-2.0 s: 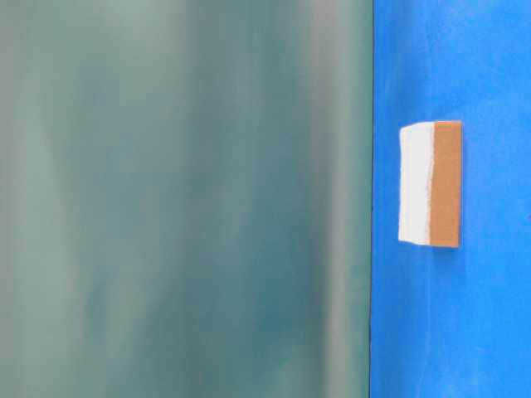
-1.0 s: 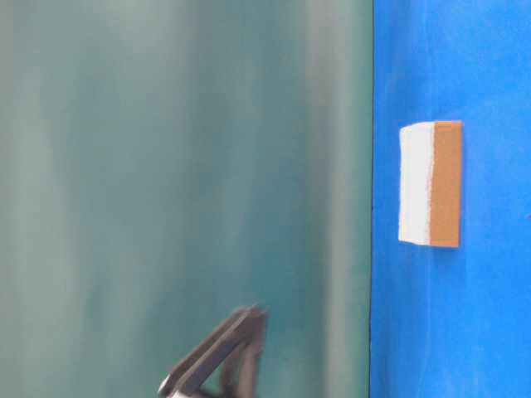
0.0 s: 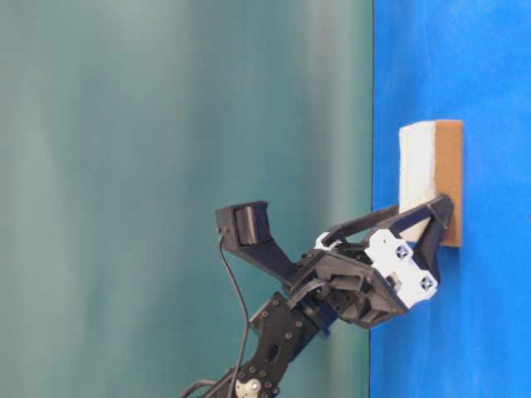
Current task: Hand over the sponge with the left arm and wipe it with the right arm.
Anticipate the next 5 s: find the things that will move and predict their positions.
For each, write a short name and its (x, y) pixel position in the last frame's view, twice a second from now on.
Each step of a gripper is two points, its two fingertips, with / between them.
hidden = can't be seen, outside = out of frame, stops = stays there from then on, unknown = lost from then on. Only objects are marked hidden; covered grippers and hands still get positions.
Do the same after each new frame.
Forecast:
brown and white sponge: (431, 183) (430, 183) (389, 202) (388, 213) (387, 221) (385, 221) (384, 221) (384, 222) (385, 224) (374, 218) (350, 170)
left gripper: (450, 200)/(420, 204) (452, 200)/(430, 202) (398, 221)/(383, 222) (400, 238)/(380, 237) (400, 252)/(377, 249) (399, 251)/(376, 248) (398, 251)/(375, 248) (397, 250)/(375, 248) (394, 250)/(375, 248) (384, 256)/(349, 242) (322, 355)/(296, 325)
right gripper: outside outside outside outside outside outside (333, 171)/(314, 177) (388, 190)/(362, 191) (388, 196)/(371, 194) (371, 188)/(356, 185) (346, 140)/(332, 139)

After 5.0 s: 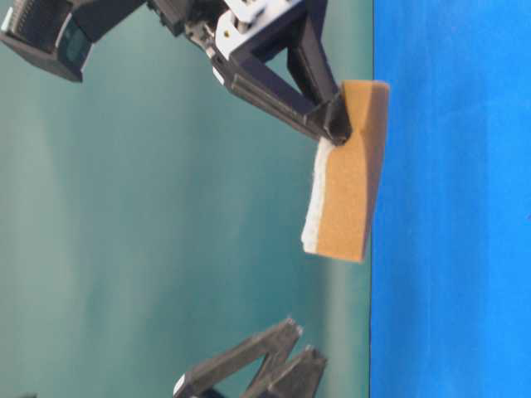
brown and white sponge: (348, 170) (421, 172) (438, 171) (441, 168) (460, 170) (504, 179) (527, 187) (467, 175) (490, 181) (527, 190) (505, 187)
left gripper: (322, 355)/(296, 325) (309, 365)/(285, 333) (307, 368)/(284, 336) (309, 368)/(285, 336) (310, 368)/(286, 337) (312, 369)/(287, 337) (309, 368)/(285, 336) (310, 370)/(287, 336) (312, 372)/(287, 337) (313, 374)/(287, 338) (315, 377)/(289, 339)
right gripper: (344, 140)/(331, 138) (416, 144)/(402, 143) (433, 145)/(420, 145) (436, 147)/(425, 145) (459, 149)/(447, 146) (510, 151)/(495, 150) (528, 154)/(525, 151) (463, 151)/(456, 148) (487, 154)/(482, 151) (526, 158)/(526, 155) (501, 159)/(496, 156)

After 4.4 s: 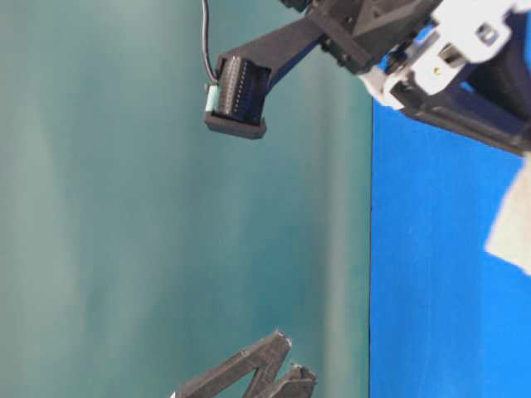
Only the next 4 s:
brown and white sponge: (529, 191) (509, 188) (487, 185) (477, 184) (484, 185) (491, 187) stops
left gripper: (313, 373)/(287, 337) (315, 376)/(289, 338) (317, 379)/(290, 339) (318, 382)/(291, 340) (319, 382)/(292, 340) (319, 382)/(292, 341) (285, 386)/(261, 354) (241, 391)/(222, 371) (197, 395)/(182, 388)
right gripper: (529, 158)/(529, 154) (506, 159)/(501, 156) (480, 160)/(472, 157) (463, 160)/(449, 158) (459, 158)/(435, 158) (455, 156)/(421, 158) (388, 134)/(359, 138) (303, 107)/(284, 112) (217, 81)/(209, 86)

